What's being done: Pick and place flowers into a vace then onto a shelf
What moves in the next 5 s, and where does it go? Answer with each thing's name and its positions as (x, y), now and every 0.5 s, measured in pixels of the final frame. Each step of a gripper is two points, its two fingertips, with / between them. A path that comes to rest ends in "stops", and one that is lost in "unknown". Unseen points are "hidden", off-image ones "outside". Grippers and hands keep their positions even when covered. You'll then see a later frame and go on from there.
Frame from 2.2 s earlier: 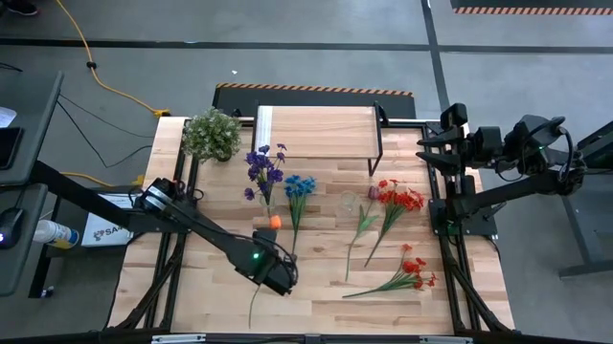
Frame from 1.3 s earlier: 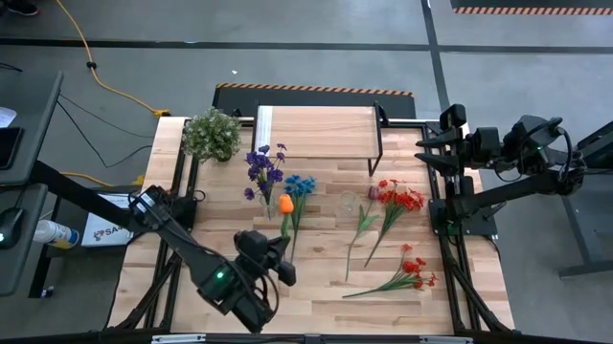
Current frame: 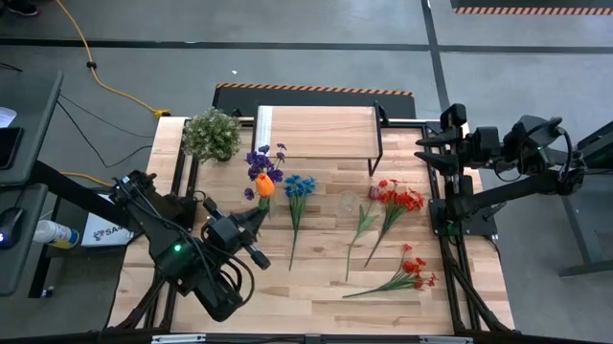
orange tulip: (264, 200) (252, 183) (241, 159) (234, 142) (224, 132) (220, 130) (240, 155) (258, 181) (265, 190) (269, 187) (272, 180)
robot's left gripper: (267, 203)/(270, 206) (255, 188)/(258, 191) (247, 163)/(250, 166) (235, 144)/(238, 147) (223, 133)/(226, 136) (227, 136)/(230, 139) (248, 158)/(251, 160) (266, 187)/(269, 189) (273, 199)/(276, 201) (276, 180)/(279, 182) (275, 177)/(278, 180)

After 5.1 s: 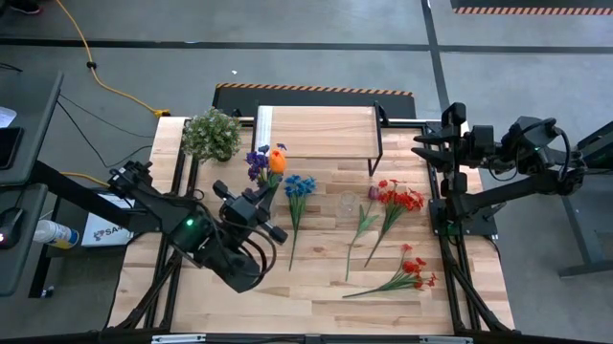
orange tulip: (273, 179) (276, 175) (276, 170) (276, 165) (277, 160) (277, 161) (277, 165) (278, 167) (279, 170) (277, 179) (277, 188)
robot's left gripper: (275, 178)/(279, 180) (279, 175)/(282, 177) (278, 170)/(281, 172) (277, 166)/(280, 168) (278, 160)/(281, 161) (277, 159)/(280, 161) (278, 164)/(281, 165) (280, 167)/(283, 168) (279, 170)/(287, 174) (280, 172)/(288, 176) (282, 177)/(290, 182)

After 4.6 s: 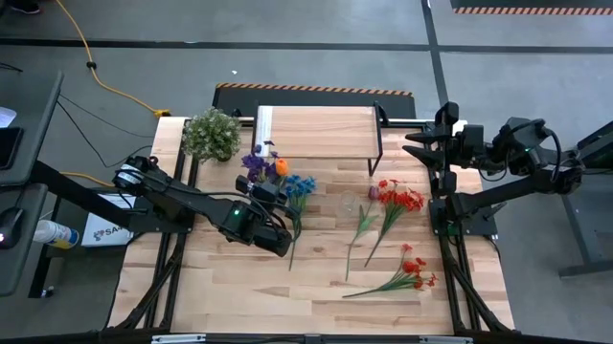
orange tulip: (277, 181) (277, 190) (278, 197) stops
robot's left gripper: (280, 172)/(288, 176) (282, 180)/(290, 185) (281, 192)/(288, 198) (279, 193)/(286, 200) (280, 192)/(287, 199) (277, 195)/(283, 202) (271, 205)/(277, 214) (259, 222)/(264, 232) (241, 243)/(245, 254) (230, 263)/(233, 274) (233, 276)/(236, 286)
robot's right gripper: (403, 146)/(403, 137) (403, 146)/(403, 137) (403, 146)/(403, 137) (403, 146)/(404, 138) (403, 146)/(404, 138) (403, 146)/(404, 138) (402, 147)/(403, 138) (384, 180)/(381, 172) (358, 215)/(354, 208) (343, 225)/(340, 217) (341, 223)/(339, 216)

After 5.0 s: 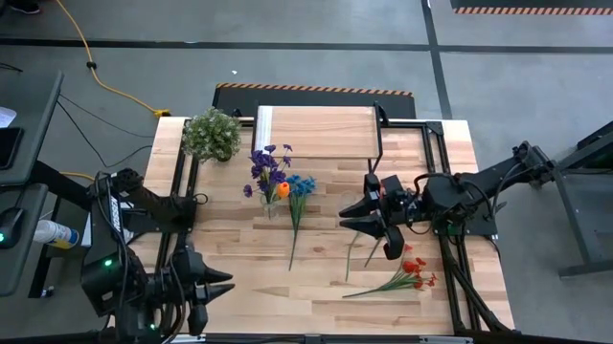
robot's left gripper: (233, 276)/(236, 286) (257, 288)/(261, 297) (291, 285)/(297, 292) (306, 269)/(314, 272) (293, 261)/(302, 263) (296, 258)/(304, 260) (292, 255)/(300, 257) stops
robot's right gripper: (341, 223)/(339, 216) (340, 222)/(338, 215) (347, 223)/(344, 215) (381, 219)/(376, 210) (392, 214)/(387, 205) stops

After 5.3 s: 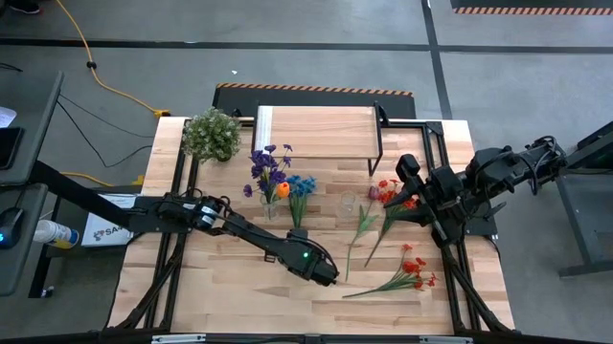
blue flower bunch: (298, 205) (302, 209) (306, 216) (309, 224) (313, 231) (319, 235) (324, 239) (331, 234) (291, 246) (302, 247) (296, 240)
robot's left gripper: (293, 255)/(295, 255) (296, 259)/(298, 259) (298, 265)/(300, 266) (296, 280)/(299, 281) (298, 291)/(300, 292) (303, 308)/(305, 308) (315, 306)/(317, 307) (333, 304)/(335, 306) (307, 307)/(309, 309) (305, 293)/(307, 296) (295, 279)/(297, 281)

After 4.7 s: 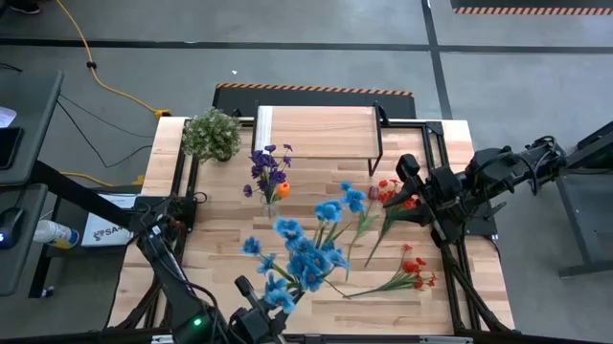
blue flower bunch: (306, 250) (289, 232) (275, 210) (260, 175) (237, 134) (216, 123) (219, 129) (220, 131) (223, 135) (229, 142) (232, 144)
robot's left gripper: (302, 289)/(304, 291) (287, 267)/(289, 270) (279, 252)/(281, 254) (264, 218)/(266, 221) (243, 189)/(245, 191) (231, 179)/(233, 182) (231, 183)/(233, 185) (237, 189)/(238, 191) (245, 187)/(247, 188) (254, 196)/(255, 197) (261, 198)/(263, 199)
robot's right gripper: (388, 217)/(383, 208) (388, 217)/(383, 208) (387, 216)/(383, 207) (383, 206)/(379, 197) (380, 196)/(378, 187) (378, 191)/(377, 182) (377, 179)/(377, 170) stops

